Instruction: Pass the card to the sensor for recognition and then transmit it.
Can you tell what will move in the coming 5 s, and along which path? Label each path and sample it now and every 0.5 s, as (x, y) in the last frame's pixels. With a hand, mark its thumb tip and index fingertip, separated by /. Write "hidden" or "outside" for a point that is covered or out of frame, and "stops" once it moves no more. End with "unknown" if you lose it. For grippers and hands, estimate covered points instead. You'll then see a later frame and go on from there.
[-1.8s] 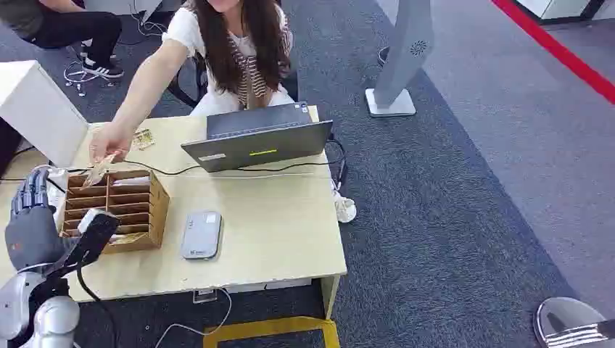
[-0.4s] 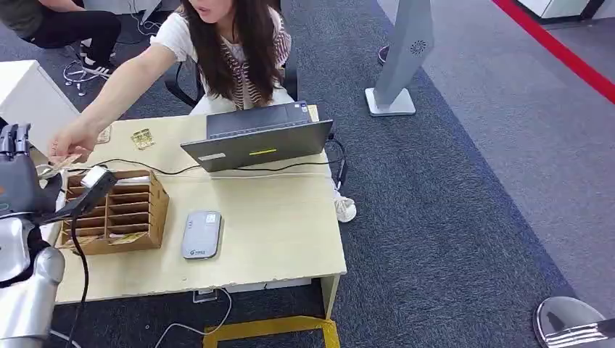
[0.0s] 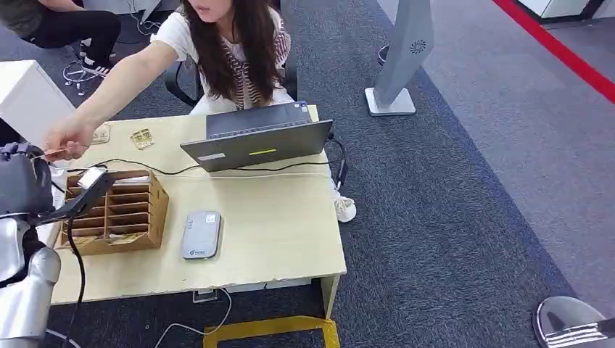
tan patterned card: (48, 154) (66, 161) (140, 170) (171, 190) (181, 203) (187, 211) (192, 217) (188, 201) (155, 150) (108, 106) (111, 118)
left hand (grey robot hand): (42, 162)/(38, 150) (56, 166)/(56, 156) (137, 173)/(136, 161) (163, 193)/(164, 183) (175, 203)/(176, 193) (180, 210)/(182, 201) (184, 216)/(186, 207) (183, 201)/(184, 191) (152, 152)/(149, 142) (97, 110)/(94, 99) (98, 126)/(81, 88)
right hand (woman's hand): (50, 153)/(60, 157) (71, 145)/(81, 148) outside outside outside outside (206, 111)/(199, 114) outside (128, 85)/(137, 104) (96, 95)/(106, 106) (95, 118)/(104, 122)

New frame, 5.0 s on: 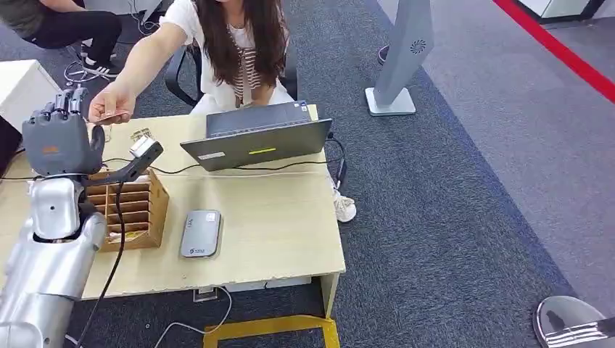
tan patterned card: (111, 118) (125, 126) (139, 133) (145, 137) stops
left hand (grey robot hand): (98, 126)/(81, 88) (112, 181)/(98, 137) (126, 236)/(116, 185) (124, 259)/(113, 206) (118, 256)/(105, 203) (121, 252)/(106, 200) (125, 250)/(109, 197) (125, 245)/(109, 194) (128, 243)/(113, 192) (135, 243)/(122, 191) (138, 242)/(123, 191)
right hand (woman's hand): (95, 118)/(104, 122) (141, 113)/(145, 118) (187, 108)/(185, 113) outside outside outside outside outside outside outside outside

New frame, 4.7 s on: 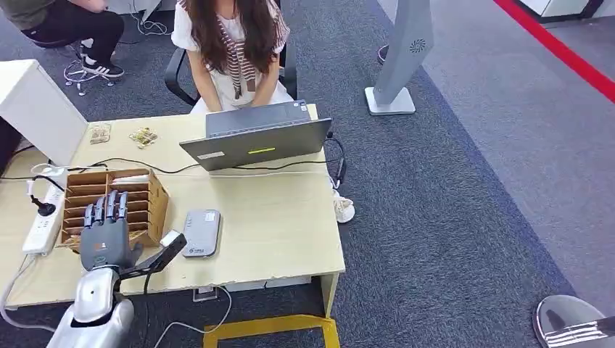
golden brown card: (127, 237) (127, 237) (127, 237) (128, 231) (132, 226) (136, 214) (131, 179) (89, 129) (82, 130) (105, 139) (122, 137)
left hand (grey robot hand): (138, 243)/(125, 191) (137, 242)/(121, 191) (135, 240)/(117, 191) (130, 231)/(121, 207) (131, 225)/(125, 211) (133, 215)/(127, 201) (123, 178)/(120, 166) (78, 127)/(76, 116) (72, 132)/(60, 110) (94, 145)/(51, 85) outside
right hand (woman's hand): outside outside outside outside outside outside (198, 94)/(200, 107) (98, 103)/(107, 131) (77, 129)/(84, 138) (100, 133)/(106, 139) (160, 121)/(161, 126)

